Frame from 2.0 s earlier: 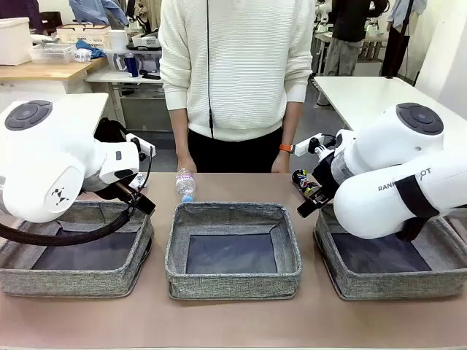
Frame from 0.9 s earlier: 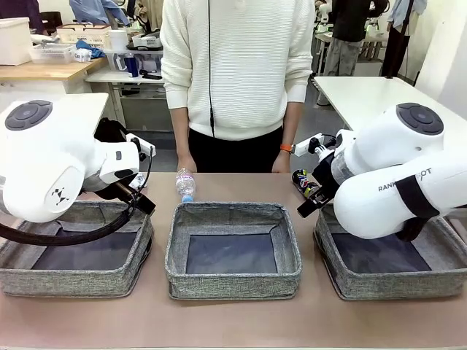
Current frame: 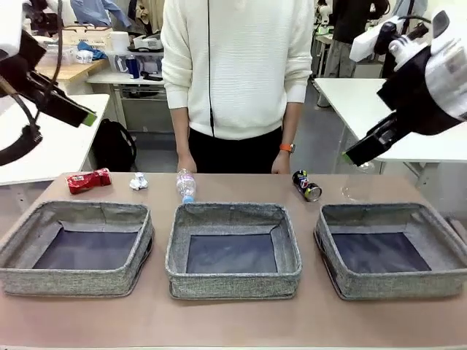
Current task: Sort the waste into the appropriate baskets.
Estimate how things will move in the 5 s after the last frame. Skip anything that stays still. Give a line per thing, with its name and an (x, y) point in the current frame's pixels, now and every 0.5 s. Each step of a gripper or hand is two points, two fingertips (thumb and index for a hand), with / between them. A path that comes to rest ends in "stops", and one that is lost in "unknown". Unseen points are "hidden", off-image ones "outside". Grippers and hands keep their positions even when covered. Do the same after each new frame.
hand on the left: (193, 179)/(187, 188) (193, 179)/(187, 188) (193, 179)/(186, 188) (193, 179)/(186, 188) (191, 178)/(184, 187) (185, 166)/(171, 176) (179, 153)/(158, 165) (174, 144)/(148, 157) stops
robot's left gripper: (89, 117)/(56, 88) (98, 109)/(65, 84) (69, 146)/(52, 148) (13, 117)/(15, 155) (25, 77)/(27, 120) (4, 84)/(10, 128) (6, 84)/(11, 128) (5, 83)/(11, 128) (61, 108)/(38, 136) (101, 129)/(65, 138) (101, 129)/(65, 138)
robot's right gripper: (380, 129)/(346, 156) (372, 132)/(339, 156) (367, 136)/(349, 122) (419, 135)/(434, 93) outside (459, 165)/outside stops

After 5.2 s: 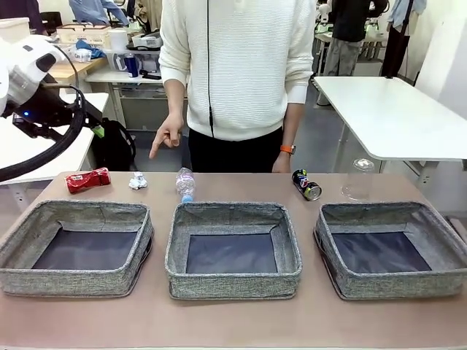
crumpled white paper: (138, 181) (138, 181) (138, 181) (138, 181) (138, 181) (138, 181) (137, 181) (135, 182) (134, 182) (108, 181) (75, 178)
hand on the left: (174, 144)/(150, 158) (174, 144)/(150, 158) (173, 144)/(149, 158) (174, 146)/(151, 160) (175, 146)/(154, 160) (176, 146)/(155, 160) (176, 146)/(155, 160) (176, 146)/(154, 160) (175, 146)/(153, 160) (173, 159)/(158, 171) (171, 175)/(164, 185)
hand on the right: (274, 180)/(279, 190) (274, 180)/(279, 190) (273, 180)/(278, 190) (273, 181)/(279, 190) (273, 181)/(278, 190) (273, 181)/(278, 190) (273, 181)/(278, 190) (272, 180)/(277, 190) (272, 180)/(277, 190) (266, 179)/(272, 188) (260, 177)/(265, 187)
robot's left gripper: (101, 129)/(65, 138) (102, 138)/(67, 143) (131, 159)/(101, 160) (144, 175)/(116, 176) (151, 179)/(125, 181) (152, 181)/(130, 183) (144, 184)/(131, 185) (139, 183)/(135, 183) (137, 183)/(135, 183) (109, 155)/(105, 156) (77, 169)/(72, 170)

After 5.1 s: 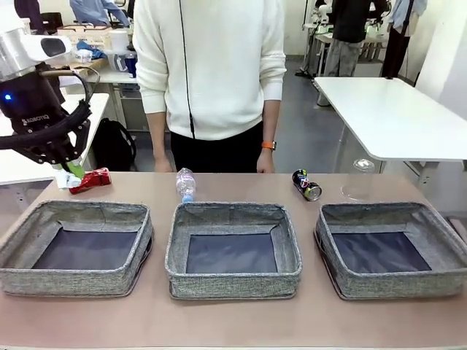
crumpled white paper: (69, 178) (70, 170) (156, 119) (218, 76) (226, 59) (218, 60) (218, 60) (218, 60) (218, 60) (228, 69) (275, 117)
hand on the left: (171, 179)/(165, 187) (173, 180)/(167, 189) (177, 179)/(171, 188) (186, 180)/(180, 188) (197, 180)/(191, 189) (199, 179)/(193, 188) (190, 179)/(183, 188) stops
hand on the right: (258, 177)/(264, 187) (256, 180)/(261, 190) (261, 180)/(266, 189) (268, 180)/(274, 190) (279, 182)/(283, 192) (283, 183)/(288, 192) (271, 182)/(277, 191) (284, 150)/(303, 159) (297, 131)/(328, 140) (308, 154)/(346, 166) (309, 154)/(347, 167)
robot's left gripper: (77, 175)/(73, 176) (79, 168)/(74, 169) (157, 142)/(150, 143) (241, 72)/(233, 74) (226, 70)/(219, 70) (229, 68)/(222, 69) (230, 68)/(222, 69) (230, 68)/(222, 69) (230, 68)/(222, 69) (230, 68)/(222, 69) (249, 84)/(241, 85)
robot's right gripper: (462, 165)/outside (462, 165)/outside (462, 164)/outside (462, 164)/outside (462, 164)/outside (462, 164)/outside (462, 164)/outside (462, 164)/outside (462, 164)/outside (462, 164)/outside outside

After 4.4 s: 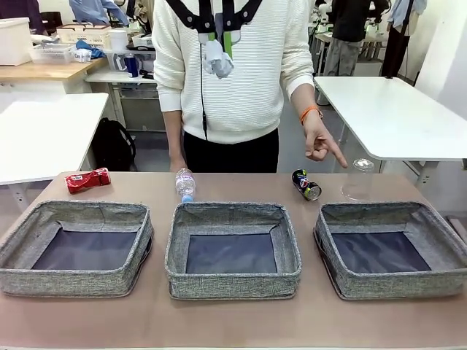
crumpled white paper: (218, 60) (266, 107) (314, 155) (366, 208) (392, 224) (398, 216) (385, 254) (382, 264) stops
hand on the left: (185, 179)/(179, 188) (186, 179)/(179, 188) (187, 179)/(180, 188) (187, 179)/(180, 188) outside outside outside (183, 179)/(177, 188) (177, 179)/(170, 188) (170, 179)/(164, 188) (170, 180)/(164, 188)
hand on the right: (308, 154)/(346, 166) (309, 154)/(346, 167) (309, 154)/(347, 167) (310, 155)/(348, 168) (312, 156)/(349, 170) (313, 157)/(350, 171) (313, 159)/(350, 173) (307, 151)/(333, 166) (287, 163)/(301, 175) (267, 178)/(272, 187) (262, 180)/(267, 190)
robot's left gripper: (230, 68)/(222, 69) (237, 74)/(230, 75) (307, 135)/(301, 136) (379, 213)/(374, 213) (414, 213)/(409, 213) (424, 211)/(387, 213) (419, 212)/(386, 213) (423, 213)/(377, 213) (379, 224)/(331, 211) (304, 180)/(256, 181) (212, 157)/(173, 177)
robot's right gripper: (462, 164)/outside outside outside outside outside outside outside outside outside outside (437, 173)/(440, 129)

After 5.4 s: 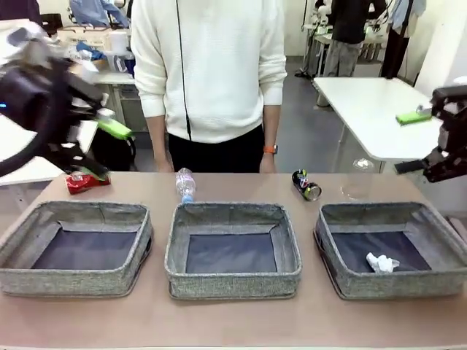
hand on the left: (171, 180)/(166, 189) (180, 180)/(174, 189) (188, 181)/(181, 189) stops
hand on the right: (261, 180)/(266, 190) (266, 182)/(271, 191) (272, 183)/(276, 192) (274, 184)/(279, 192) (279, 178)/(285, 186) (303, 157)/(320, 164) (317, 144)/(345, 150) stops
robot's left gripper: (118, 136)/(104, 174) outside/(3, 195) outside stops
robot's right gripper: (396, 169)/(397, 120) (420, 144)/(430, 89) (432, 139)/(442, 84) (429, 140)/(439, 85) (429, 140)/(439, 85) (429, 140)/(439, 85) (429, 140)/(439, 85) (429, 140)/(439, 85) (456, 180)/outside outside (454, 162)/outside

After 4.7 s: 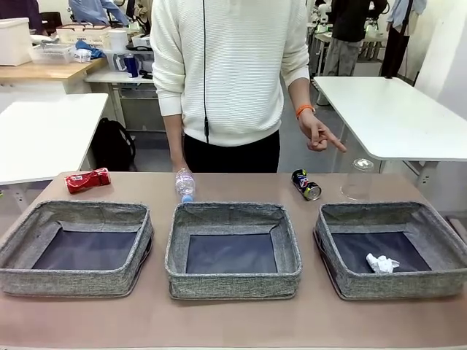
robot's right gripper: outside (433, 134)/(459, 151) (426, 124)/(454, 137) (417, 114)/(427, 125) (410, 142)/(418, 153) (406, 149)/(415, 159) (384, 162)/(390, 173) (370, 168)/(376, 179) (355, 180)/(365, 190) (350, 182)/(361, 193) (350, 185)/(358, 192)

